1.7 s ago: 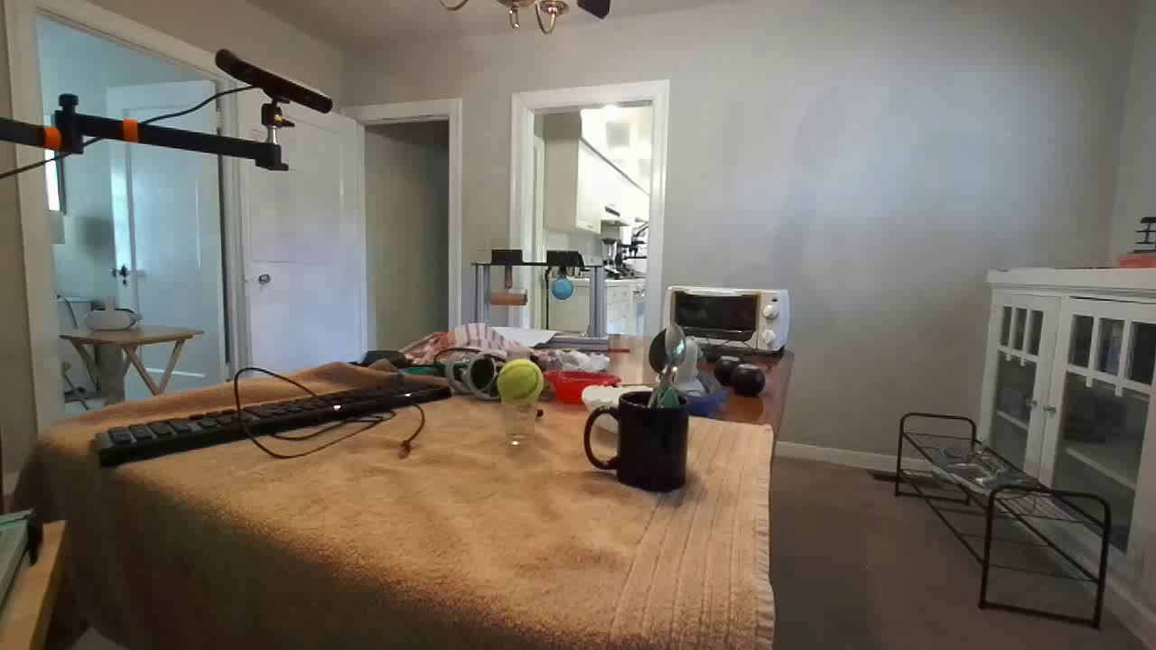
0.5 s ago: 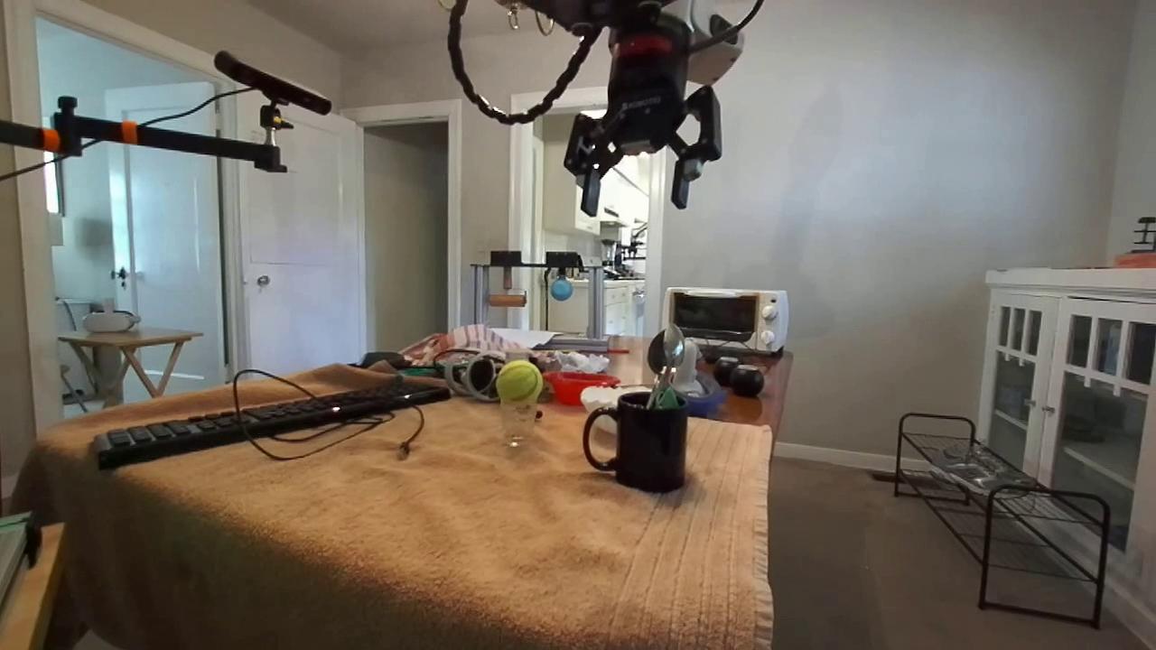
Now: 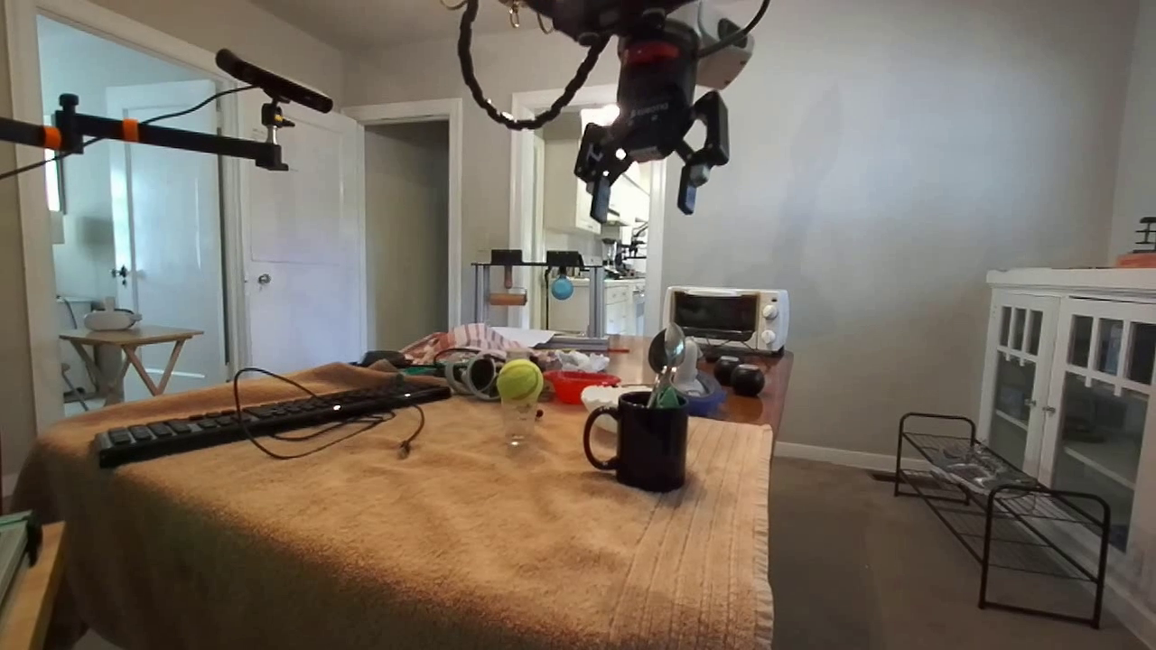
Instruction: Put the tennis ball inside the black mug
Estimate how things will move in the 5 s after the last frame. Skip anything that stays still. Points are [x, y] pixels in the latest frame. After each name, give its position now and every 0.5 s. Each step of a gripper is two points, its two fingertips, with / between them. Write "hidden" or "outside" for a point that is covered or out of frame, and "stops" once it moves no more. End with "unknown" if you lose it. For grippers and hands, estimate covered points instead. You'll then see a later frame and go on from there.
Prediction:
gripper: [686, 211]/[603, 220] [623, 310]/[552, 303] [618, 310]/[547, 302] [526, 346]/[471, 341] [483, 365]/[437, 369] [517, 332]/[466, 351] [580, 351]/[516, 361] [564, 356]/[501, 364] [556, 376]/[493, 378] [558, 386]/[497, 386] [539, 393]/[497, 391]

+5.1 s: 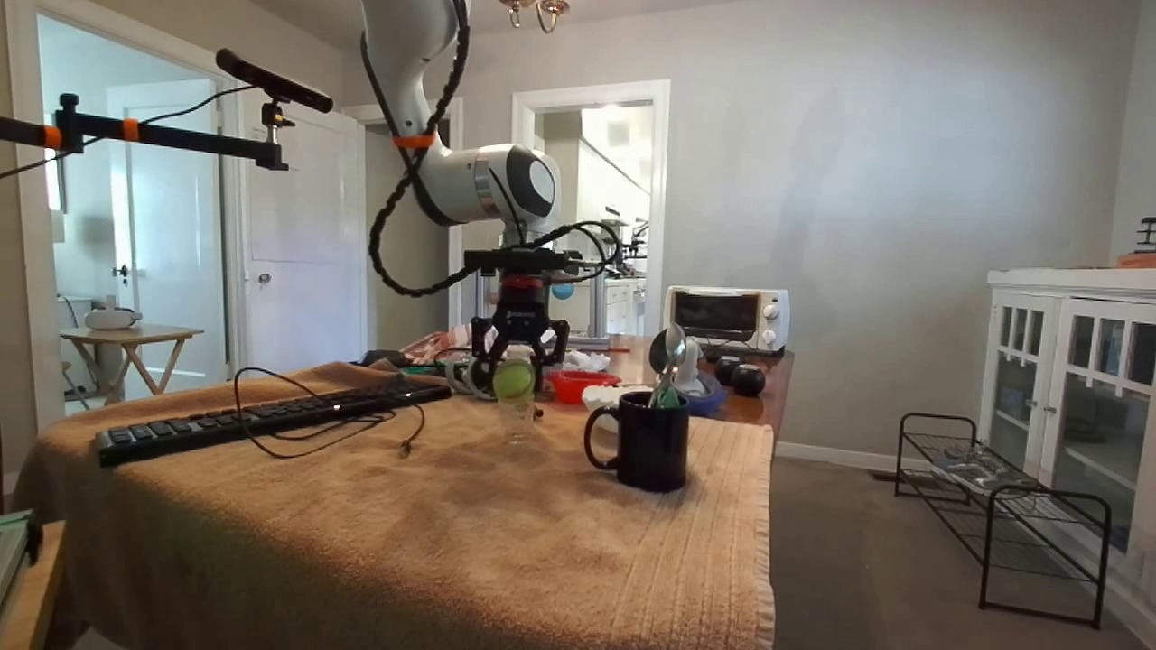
yellow tennis ball: [515, 379] [511, 365] [513, 309] [528, 298] [569, 295] [606, 314] [648, 341] [657, 357] [657, 368] [650, 372] [642, 377]
gripper: [537, 392]/[496, 391] [533, 373]/[492, 374] [536, 315]/[501, 325] [546, 303]/[517, 316] [591, 305]/[555, 311] [630, 330]/[587, 327] [677, 364]/[631, 358] [676, 380]/[633, 373] [680, 386]/[638, 379] [659, 393]/[619, 385] [663, 396]/[622, 388]

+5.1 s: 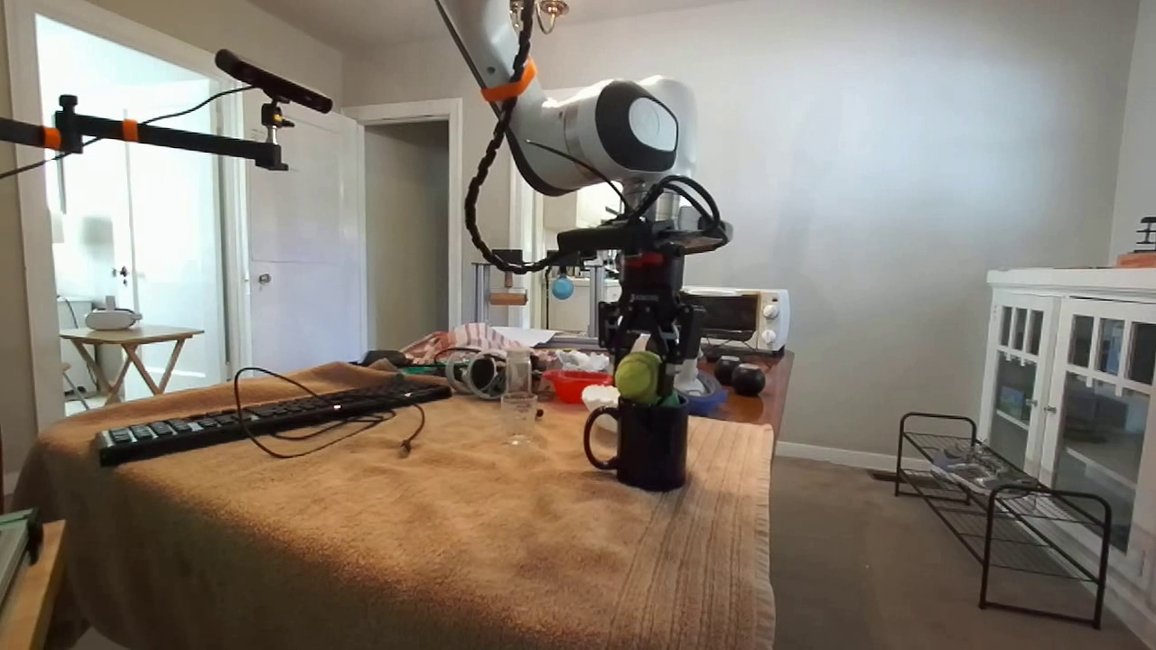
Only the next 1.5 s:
gripper: [663, 396]/[623, 388] [673, 394]/[623, 384] [650, 367]/[596, 358] [558, 315]/[510, 313]

